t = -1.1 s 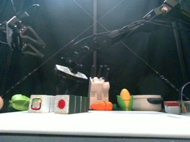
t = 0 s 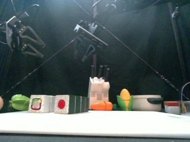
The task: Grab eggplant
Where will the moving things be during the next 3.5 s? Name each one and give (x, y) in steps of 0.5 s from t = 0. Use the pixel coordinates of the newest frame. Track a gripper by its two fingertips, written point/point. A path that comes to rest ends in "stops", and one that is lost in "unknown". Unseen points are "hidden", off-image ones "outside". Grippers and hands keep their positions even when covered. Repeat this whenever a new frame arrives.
right gripper: (75, 58)/(83, 61) (96, 58)/(103, 61) (117, 73)/(126, 75) (132, 85)/(141, 87) (138, 94)/(148, 95) (144, 103)/(154, 104) (142, 107)/(152, 107) (142, 107)/(150, 107)

